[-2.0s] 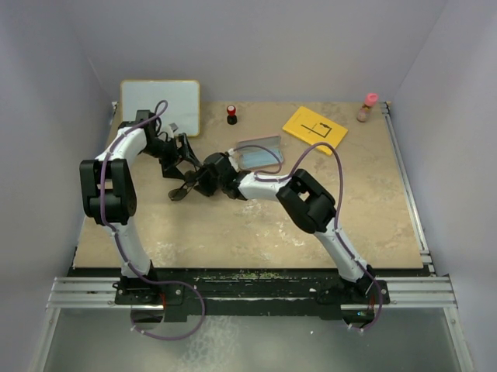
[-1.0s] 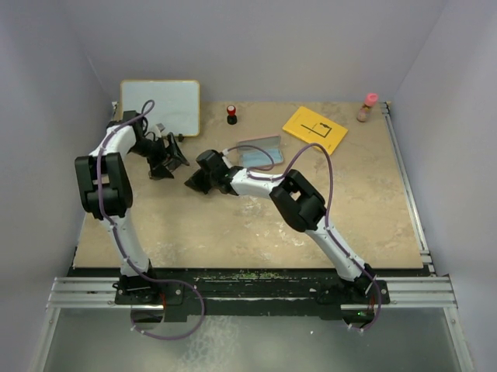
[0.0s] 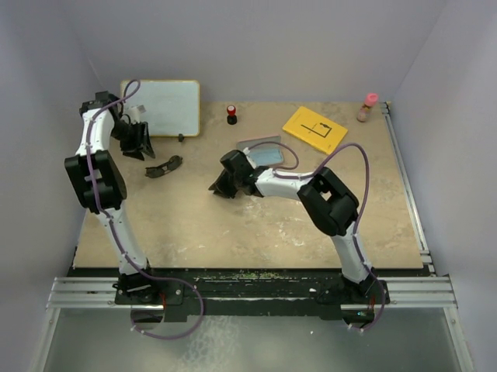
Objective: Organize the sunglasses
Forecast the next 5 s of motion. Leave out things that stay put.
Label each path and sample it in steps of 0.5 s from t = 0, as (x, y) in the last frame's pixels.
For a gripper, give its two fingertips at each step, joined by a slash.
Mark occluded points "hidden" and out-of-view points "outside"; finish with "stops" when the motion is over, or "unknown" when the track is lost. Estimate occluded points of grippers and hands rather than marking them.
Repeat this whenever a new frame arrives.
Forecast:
dark sunglasses: (164, 167) (164, 167) (164, 167) (164, 167) (164, 167) (164, 167) (170, 166) (201, 146) (228, 129) (247, 126) (265, 143)
robot's left gripper: (146, 158)/(156, 156) (159, 156)/(169, 159) (157, 153)/(167, 158) (163, 157)/(171, 163) (165, 165)/(172, 171) (168, 168)/(170, 169) (170, 168)/(171, 168) (199, 151)/(199, 151) (233, 121)/(233, 122) (252, 128)/(252, 128) (270, 146)/(270, 146)
robot's right gripper: (211, 189)/(215, 192) (233, 193)/(237, 196) (246, 194)/(250, 197) (254, 199)/(258, 202) (256, 200)/(260, 203) (257, 200)/(261, 203) (258, 201)/(262, 204) (290, 178)/(297, 185) (294, 156)/(301, 161) (295, 151)/(302, 155) (291, 148)/(297, 153)

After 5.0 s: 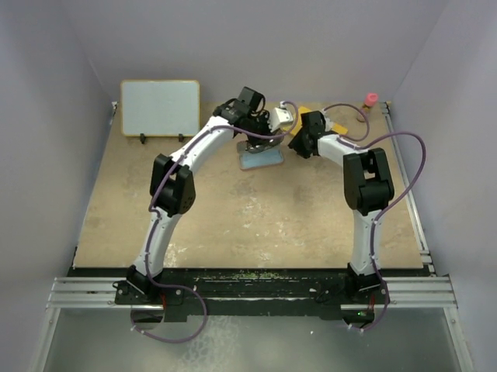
dark sunglasses: (265, 143) (262, 153) (260, 156) stops
robot's left gripper: (267, 143)/(268, 143) (268, 154)/(268, 154) (266, 158)/(266, 159) (262, 157)/(262, 158) (260, 159)/(260, 159) (262, 160)/(262, 161) (262, 159)/(262, 162) (263, 157)/(263, 161) (255, 153)/(257, 161) (251, 120)/(258, 135) (221, 111)/(235, 124)
robot's right gripper: (291, 148)/(297, 153) (294, 157)/(300, 162) (302, 162)/(309, 168) (300, 164)/(307, 170) (299, 164)/(306, 170) (299, 164)/(306, 170) (298, 164)/(305, 171) (297, 164)/(305, 171) (297, 165)/(304, 171) (288, 163)/(295, 169) (279, 162)/(285, 166)

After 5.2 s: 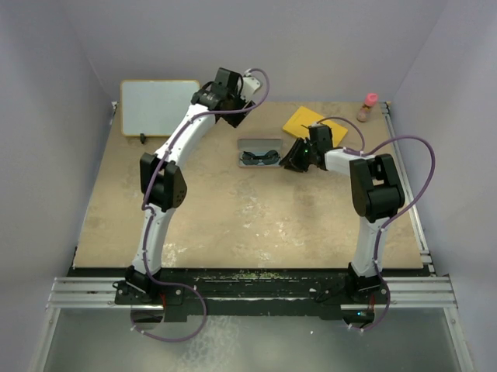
robot's left gripper: (225, 108)/(239, 121) (232, 104)/(245, 117) (237, 103)/(250, 116) (246, 113)/(257, 126) (246, 107)/(258, 120) (246, 110)/(257, 123) (246, 117)/(257, 130) (248, 121)/(259, 135) (248, 124)/(259, 136) (246, 139)/(256, 150) (248, 142)/(258, 153)

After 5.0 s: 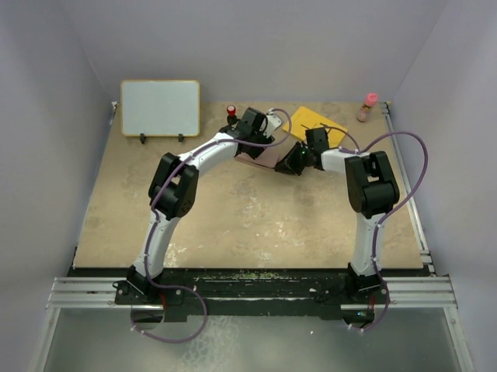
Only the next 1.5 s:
robot's left gripper: (247, 141)/(258, 153) (263, 152)/(273, 162) (267, 154)/(278, 163) (261, 153)/(271, 163)
robot's right gripper: (274, 168)/(276, 170) (273, 170)/(275, 173) (272, 170)/(275, 173) (283, 175)/(286, 178)

